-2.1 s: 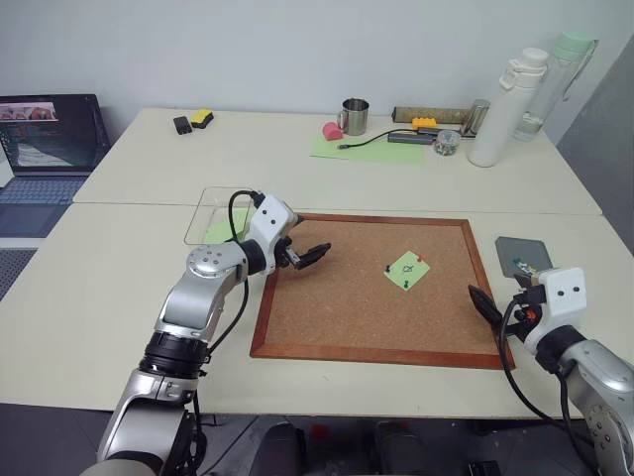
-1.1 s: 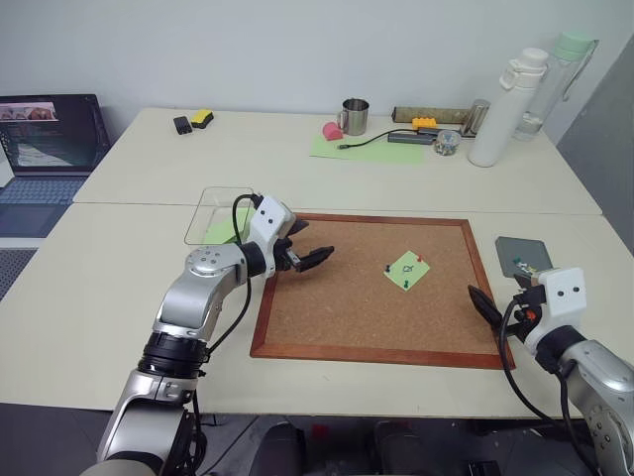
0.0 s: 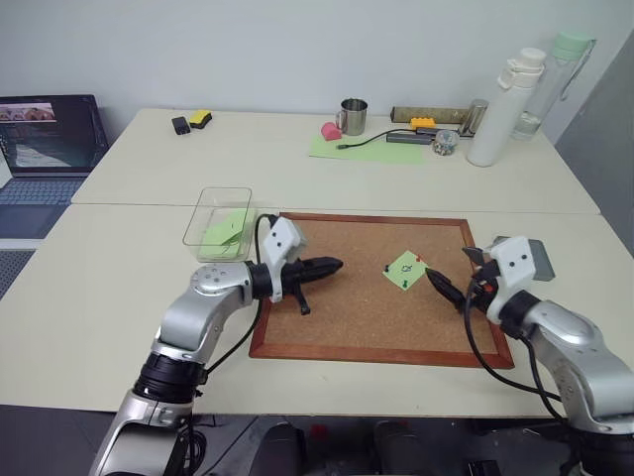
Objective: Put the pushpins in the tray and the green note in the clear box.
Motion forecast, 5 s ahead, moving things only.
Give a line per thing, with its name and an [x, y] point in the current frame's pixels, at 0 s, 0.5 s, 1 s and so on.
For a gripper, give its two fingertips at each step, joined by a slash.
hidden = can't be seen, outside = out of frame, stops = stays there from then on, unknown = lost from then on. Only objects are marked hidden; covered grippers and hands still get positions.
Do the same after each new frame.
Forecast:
left gripper: [343, 264]/[341, 261] [349, 288]/[347, 285] stops
right gripper: [425, 268]/[462, 249] [400, 262]/[434, 247] [402, 257]/[426, 249] [412, 256]/[418, 254] [414, 256]/[419, 254] [408, 245]/[412, 242] [410, 245]/[415, 242] [417, 241]/[422, 239] [447, 242]/[451, 239] [519, 255]/[524, 251] [465, 272]/[478, 259]

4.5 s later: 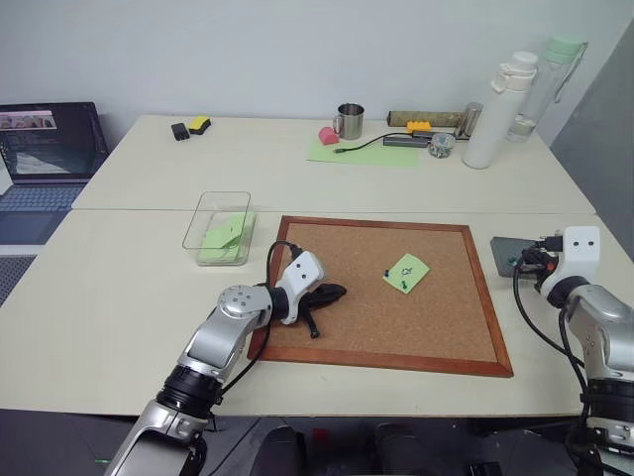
green pushpin: [403, 285] [403, 285] [403, 285] [403, 285] hidden hidden hidden hidden hidden [500, 250] [500, 250]
right gripper: [519, 255]/[524, 251] [465, 272]/[478, 259] [411, 289]/[433, 267] [386, 290]/[404, 272] [395, 282]/[403, 275] [412, 273]/[415, 270] [474, 252]/[477, 249] [512, 243]/[517, 240] [508, 247]/[513, 243] [482, 252]/[492, 243] [374, 283]/[403, 260]

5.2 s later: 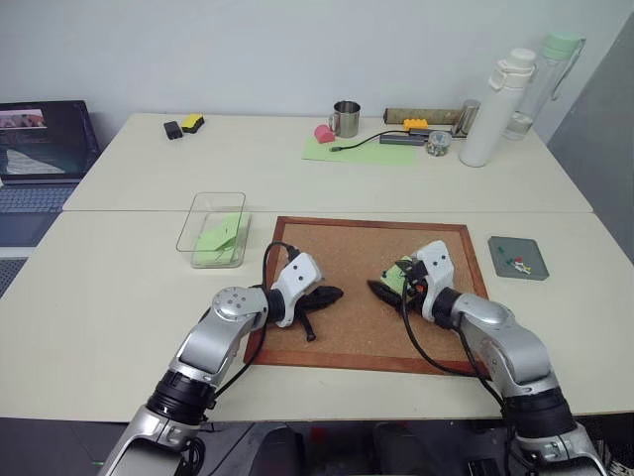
green note: [404, 276] [404, 275] [406, 270] [421, 245] [411, 251] [396, 257] [381, 262] [379, 262] [391, 260] [404, 257] [409, 258]
left gripper: [343, 294]/[341, 291] [343, 295]/[341, 292] [343, 295]/[341, 292] [366, 291]/[359, 283] [375, 255]/[360, 249] [385, 245]/[363, 237] [390, 266]/[371, 257] [388, 273]/[384, 269] [399, 269]/[395, 266] [410, 266]/[406, 263] [414, 265]/[410, 262]
right gripper: [367, 281]/[394, 262] [373, 273]/[383, 266] [379, 263]/[383, 260] [391, 236]/[395, 233] [380, 263]/[383, 259] [368, 286]/[370, 281] [356, 297]/[359, 291] [365, 295]/[369, 289] [433, 278]/[437, 273] [501, 261]/[505, 257] [533, 249]/[537, 246]

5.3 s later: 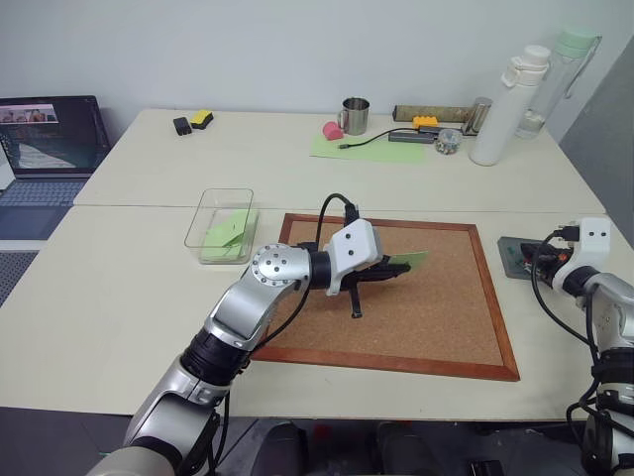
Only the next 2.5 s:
green note: [406, 262] [401, 254] [387, 235] [250, 184] [222, 211] [236, 220]
left gripper: [411, 268]/[407, 265] [405, 260]/[401, 257] [392, 241]/[389, 239] [258, 190]/[255, 187] [229, 212]/[217, 208] [257, 213]/[211, 204]
right gripper: [520, 247]/[524, 244] [512, 243]/[527, 239] [511, 233]/[549, 228] [430, 239]/[455, 209] [408, 255]/[429, 221] [414, 248]/[436, 216]

